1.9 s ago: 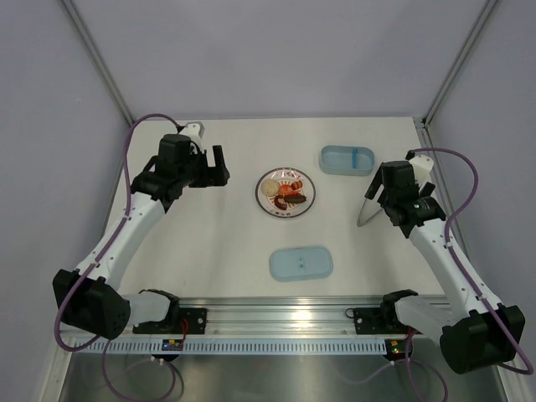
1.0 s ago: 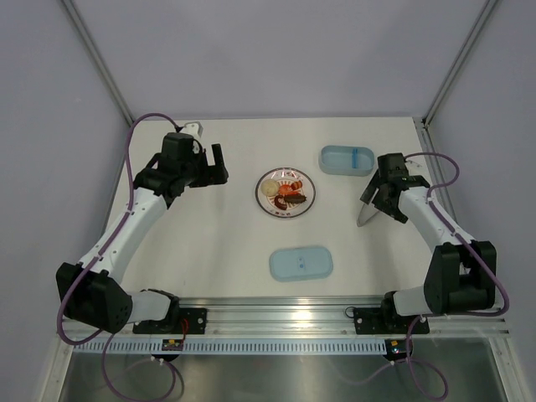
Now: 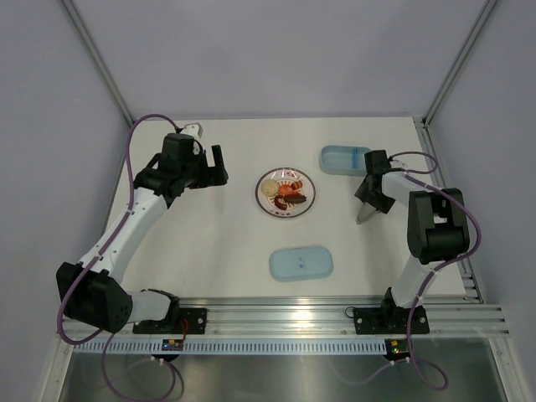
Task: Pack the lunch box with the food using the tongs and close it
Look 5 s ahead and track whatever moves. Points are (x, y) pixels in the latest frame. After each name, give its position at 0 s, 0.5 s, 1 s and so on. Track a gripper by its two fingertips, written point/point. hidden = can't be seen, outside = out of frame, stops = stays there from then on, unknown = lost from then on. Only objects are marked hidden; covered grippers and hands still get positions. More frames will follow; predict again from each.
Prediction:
metal tongs: (374, 199) (375, 202) (376, 205) (366, 205) (350, 202) (333, 200) (324, 194) (316, 187) (310, 184) (305, 183) (306, 187)
robot's right gripper: (364, 200)/(381, 210) (366, 206)/(388, 216) (363, 207)/(388, 217) (374, 208)/(380, 211) (379, 199)/(383, 201) (328, 204)/(337, 204) (318, 206)/(327, 206) (315, 191)/(327, 191) (307, 186)/(318, 185) (302, 189)/(315, 189) (303, 195)/(316, 193)

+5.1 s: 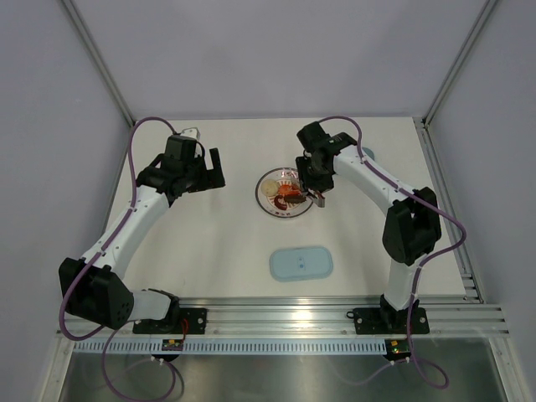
metal tongs: (306, 188) (306, 191) (307, 193) (306, 196) (304, 194) (313, 177) (332, 164) (340, 163) (339, 161) (341, 155) (321, 176)
robot's right gripper: (304, 195)/(317, 193) (305, 196)/(319, 194) (304, 202)/(318, 200) (303, 205)/(316, 202) (303, 204)/(312, 202) (300, 184)/(309, 182) (338, 167)/(348, 168) (336, 172)/(346, 172) (333, 173)/(345, 174) (336, 166)/(350, 167) (317, 181)/(330, 180)

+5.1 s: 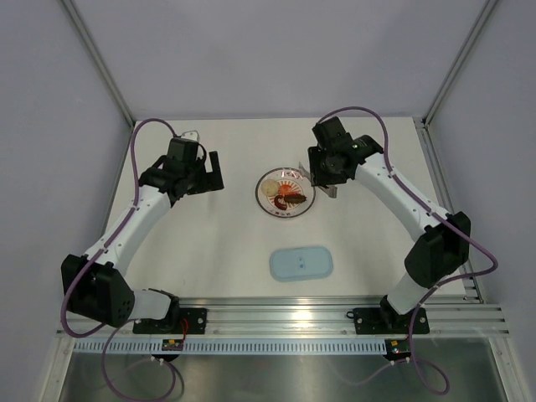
metal tongs: (318, 179) (314, 199) (314, 202) (312, 200) (307, 193) (301, 189) (299, 195) (300, 195) (300, 193) (306, 204) (309, 199)
robot's right gripper: (315, 184)/(328, 182) (310, 206)/(323, 202) (312, 211)/(324, 206) (312, 207)/(324, 201) (307, 201)/(320, 197) (302, 196)/(308, 195) (298, 203)/(304, 202) (308, 207)/(313, 206) (296, 201)/(302, 200) (306, 210)/(311, 210) (306, 207)/(319, 206)

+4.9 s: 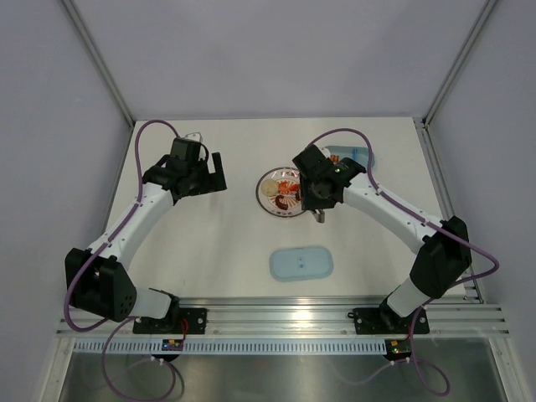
metal tongs: (310, 199) (307, 199) (307, 197) (310, 189) (331, 167) (350, 157) (346, 157) (346, 157) (346, 157) (346, 155) (334, 158)
robot's right gripper: (307, 207)/(318, 207) (303, 207)/(317, 207) (303, 209)/(313, 209) (305, 197)/(314, 197) (325, 173)/(334, 173) (347, 167)/(356, 168) (343, 168)/(351, 169) (342, 167)/(352, 168) (341, 167)/(352, 167) (342, 165)/(351, 166) (338, 157)/(344, 158)

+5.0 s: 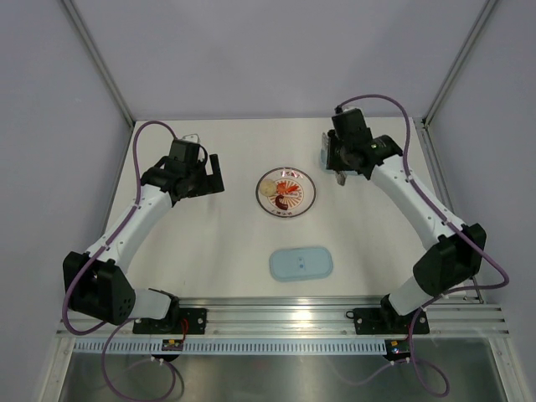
metal tongs: (333, 158) (313, 192) (306, 206) (303, 212) (303, 213) (310, 204) (338, 177) (365, 162) (369, 164) (368, 163) (368, 156)
dark red octopus tentacle: (281, 203) (281, 203) (281, 203) (282, 202) (286, 199) (293, 185) (312, 165) hidden hidden hidden hidden
robot's right gripper: (330, 163)/(337, 163) (306, 213)/(314, 211) (301, 216)/(311, 213) (301, 219)/(312, 215) (301, 219)/(308, 217) (307, 212)/(314, 210) (342, 178)/(349, 178) (363, 171)/(370, 172) (364, 175)/(370, 176) (361, 174)/(372, 175) (362, 168)/(372, 169)

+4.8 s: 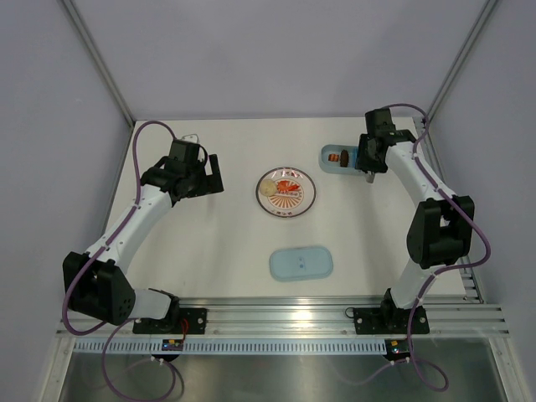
metal tongs: (368, 159) (368, 148) (309, 176) (290, 190) (294, 190) (297, 191) (301, 195) (305, 199) (305, 202) (306, 206) (312, 190)
orange shrimp: (287, 187) (287, 187) (287, 187) (287, 187) (287, 187) (287, 187) (288, 191) (288, 193) (288, 193) (289, 193) (296, 173)
robot's right gripper: (361, 170)/(372, 171) (360, 157)/(369, 158) (302, 183)/(311, 182) (287, 196)/(297, 194) (295, 194)/(306, 192) (301, 194)/(311, 193) (303, 204)/(312, 203) (303, 204)/(314, 201) (303, 209)/(315, 204) (305, 212)/(311, 209) (308, 201)/(315, 198)

